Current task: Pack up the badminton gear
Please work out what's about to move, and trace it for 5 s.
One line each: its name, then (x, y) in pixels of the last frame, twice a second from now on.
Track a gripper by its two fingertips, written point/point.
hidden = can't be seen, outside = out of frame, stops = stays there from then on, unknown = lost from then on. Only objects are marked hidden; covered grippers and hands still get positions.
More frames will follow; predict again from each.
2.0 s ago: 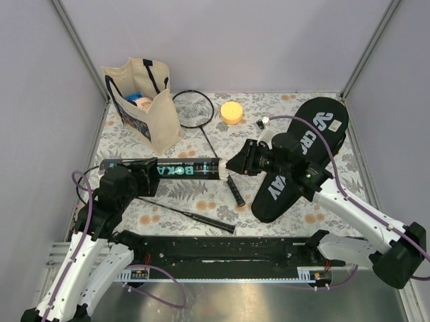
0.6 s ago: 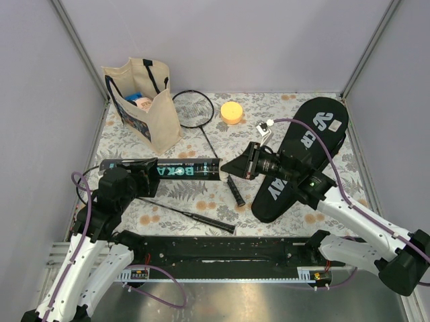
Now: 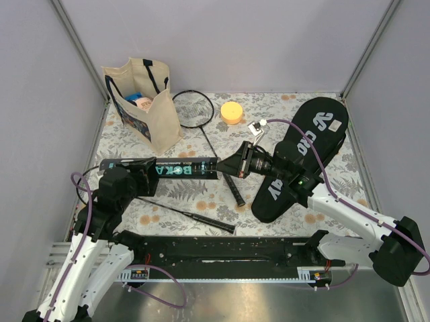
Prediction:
black shuttlecock tube: (160, 168) (160, 166) (164, 169) (161, 168) (160, 168) (160, 167) (155, 169) (144, 172) (138, 175) stops
robot's left gripper: (159, 176)/(155, 159) (160, 174)/(156, 157) (161, 176)/(157, 159) (158, 175)/(154, 158) (158, 175)/(154, 158) (158, 174)/(154, 157) (155, 175)/(151, 158) (139, 181)/(138, 164) stops
robot's right gripper: (213, 166)/(213, 166) (209, 165)/(209, 165) (217, 170)/(222, 169) (226, 169)/(231, 168) (213, 165)/(215, 165) (209, 164)/(212, 164) (231, 161)/(238, 162) (271, 151)/(281, 154) (268, 145)/(275, 148) (267, 142)/(272, 145) (265, 147)/(269, 150)

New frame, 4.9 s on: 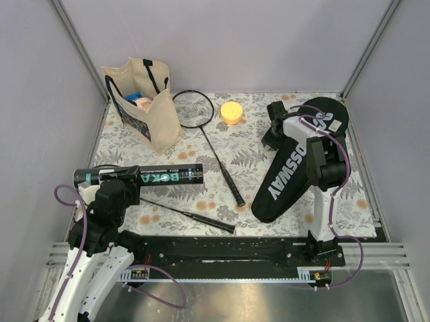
black shuttlecock tube: (138, 175) (138, 176) (137, 176) (137, 176) (137, 176) (140, 178) (152, 182) (158, 181) (160, 179) (162, 177) (163, 177)
translucent tube lid: (265, 145) (257, 152) (253, 156) (251, 154) (246, 155) (242, 157) (239, 160) (228, 166) (223, 170) (218, 174) (218, 174)
robot's left gripper: (138, 184)/(136, 167) (137, 184)/(135, 167) (137, 184)/(134, 167) (137, 184)/(134, 167) (137, 184)/(134, 168) (138, 186)/(136, 170) (150, 191)/(147, 173) (154, 190)/(151, 172) (157, 188)/(153, 170) stops
robot's right gripper: (266, 147)/(270, 150) (253, 154)/(258, 157) (247, 158)/(253, 160) (244, 158)/(250, 159) (239, 155)/(245, 156) (241, 159)/(241, 159) (237, 157)/(237, 157) (227, 166)/(227, 166) (216, 177)/(216, 177) stops

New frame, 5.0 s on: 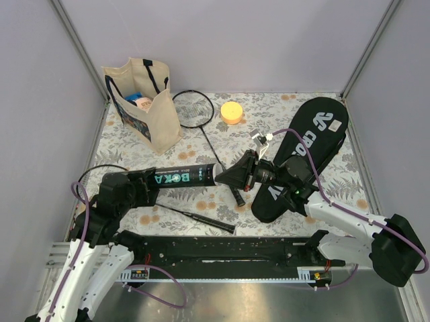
black shuttlecock tube: (163, 177) (165, 177) (166, 178) (167, 179) (167, 179) (169, 177) (172, 176) (175, 173) (175, 171) (175, 171) (180, 172)
robot's left gripper: (159, 187)/(155, 169) (161, 186)/(156, 168) (162, 186)/(157, 168) (162, 185)/(159, 167) (163, 185)/(158, 167) (164, 183)/(159, 166) (167, 182)/(161, 165) (170, 182)/(164, 164) (170, 180)/(163, 163) (172, 179)/(165, 162) (176, 178)/(169, 161)
robot's right gripper: (215, 178)/(215, 178) (218, 178)/(218, 178) (217, 179)/(217, 179) (216, 184)/(216, 184) (214, 185)/(214, 184) (221, 182)/(220, 180) (222, 174)/(221, 173) (219, 171)/(217, 169) (207, 162)/(206, 160) (226, 172)/(221, 157) (240, 184)/(246, 157)

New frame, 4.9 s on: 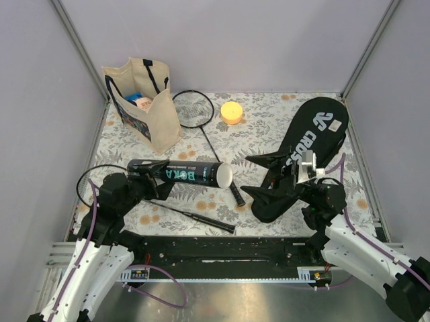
black shuttlecock tube: (180, 172) (183, 173) (183, 170) (184, 168) (194, 157) (219, 138) (249, 128) (265, 122) (271, 126) (266, 126) (254, 119)
translucent tube lid: (224, 175) (226, 178) (220, 169) (214, 159) (211, 137) (240, 109) (267, 82) (284, 72) (293, 86) (290, 94) (278, 91)
robot's left gripper: (175, 178)/(169, 161) (178, 179)/(171, 161) (180, 177)/(173, 159) (180, 175)/(173, 158) (180, 183)/(171, 159) (168, 176)/(169, 155) (153, 161)/(172, 154) (150, 161)/(172, 158) (152, 163)/(174, 161) (145, 162)/(167, 158) (142, 165)/(164, 160)
robot's right gripper: (241, 184)/(246, 157) (219, 185)/(223, 159) (196, 188)/(197, 159) (193, 182)/(194, 156) (193, 157)/(201, 142) (224, 128)/(235, 118) (262, 99)/(278, 97) (268, 93)/(279, 98) (285, 100)/(292, 110) (288, 101)/(296, 115) (284, 119)/(294, 131)

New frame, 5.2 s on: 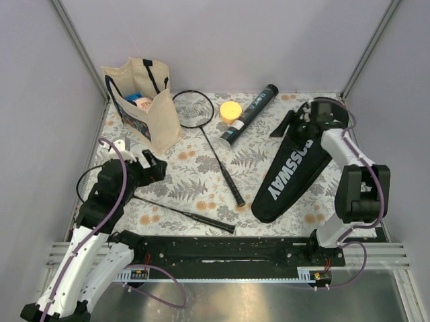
black shuttlecock tube: (249, 116) (254, 116) (260, 119) (260, 122) stops
translucent tube lid: (273, 89) (276, 90) (281, 93) stops
black badminton racket: (209, 142) (209, 142) (209, 142) (209, 142) (209, 140) (209, 142) (210, 145) (210, 145) (211, 139) (213, 129) (220, 123)
robot's left gripper: (143, 167)/(165, 162) (142, 169)/(164, 163) (145, 175)/(166, 167) (154, 178)/(173, 169) (166, 173)/(182, 164) (184, 168)/(197, 158) (203, 158)/(213, 150) (215, 154)/(216, 153) (215, 155)/(216, 155) (219, 144)/(220, 143) (222, 143)/(224, 141)
robot's right gripper: (270, 136)/(283, 145) (230, 170)/(243, 170) (221, 174)/(231, 171) (222, 175)/(228, 173) (222, 168)/(227, 167) (221, 171)/(227, 170) (222, 174)/(227, 172) (221, 177)/(226, 176) (216, 175)/(230, 172) (216, 172)/(223, 172) (217, 174)/(218, 174)

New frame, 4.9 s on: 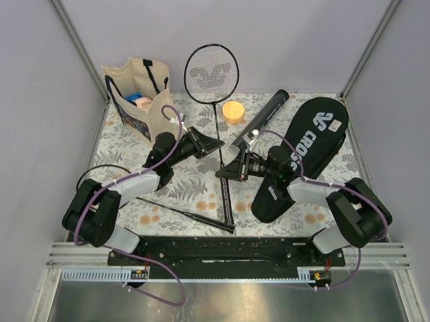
black badminton racket: (216, 125) (244, 113) (297, 101) (305, 110) (306, 113) (304, 114) (302, 122) (312, 121) (316, 120) (317, 123) (324, 137)
black Crossway racket bag: (302, 156) (302, 156) (302, 156) (302, 157) (301, 157) (299, 156) (293, 154) (292, 153) (292, 153) (292, 152) (293, 148)
robot's left gripper: (223, 142)/(223, 142) (215, 150)/(224, 145) (226, 174)/(240, 176) (246, 191)/(258, 195) (255, 191)/(259, 191) (253, 189)/(253, 189) (236, 181)/(243, 182) (248, 191)/(256, 196) (250, 198)/(256, 203) (253, 199)/(253, 199) (253, 188)/(253, 188)
robot's right gripper: (216, 174)/(217, 174) (232, 161)/(233, 162) (265, 160)/(268, 161) (273, 172)/(277, 173) (274, 172)/(278, 173) (274, 172)/(277, 173) (274, 178)/(277, 180) (281, 177)/(285, 178) (284, 177)/(287, 179) (285, 178)/(289, 179) (295, 185)/(299, 187)

